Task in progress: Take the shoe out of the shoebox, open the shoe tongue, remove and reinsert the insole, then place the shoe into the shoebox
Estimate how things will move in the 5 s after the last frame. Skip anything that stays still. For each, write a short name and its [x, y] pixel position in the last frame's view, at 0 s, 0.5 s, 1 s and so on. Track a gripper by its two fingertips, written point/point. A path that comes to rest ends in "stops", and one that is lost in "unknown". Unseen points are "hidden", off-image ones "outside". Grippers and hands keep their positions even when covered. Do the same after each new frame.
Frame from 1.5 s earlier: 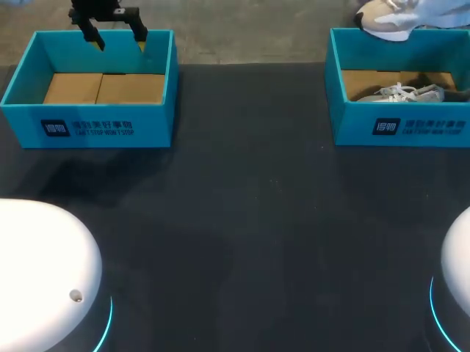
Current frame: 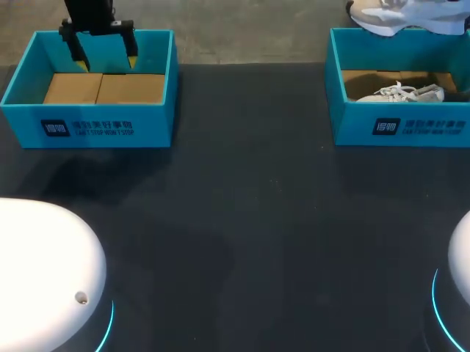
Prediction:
white and beige sneaker: [410, 9] [411, 9] [418, 24] [416, 39] [415, 49] [414, 57] [414, 56] [415, 49] [416, 43] [413, 44] [410, 49]
robot's right gripper: outside outside outside outside outside outside outside outside outside outside [469, 45]/outside

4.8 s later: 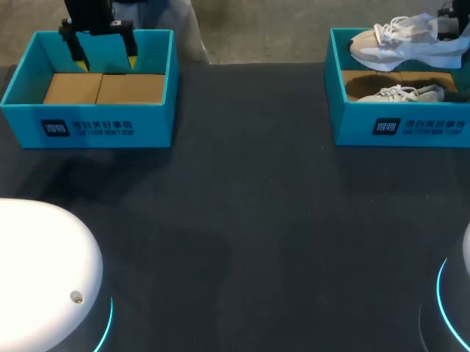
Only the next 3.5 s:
white and beige sneaker: [411, 45] [408, 56] [406, 66] [403, 71] stops
robot's right gripper: outside [465, 53]/[469, 52] [460, 63]/[464, 62] [457, 69]/[461, 69] [449, 70]/[464, 68] [443, 55]/outside [444, 48]/outside [450, 52]/outside

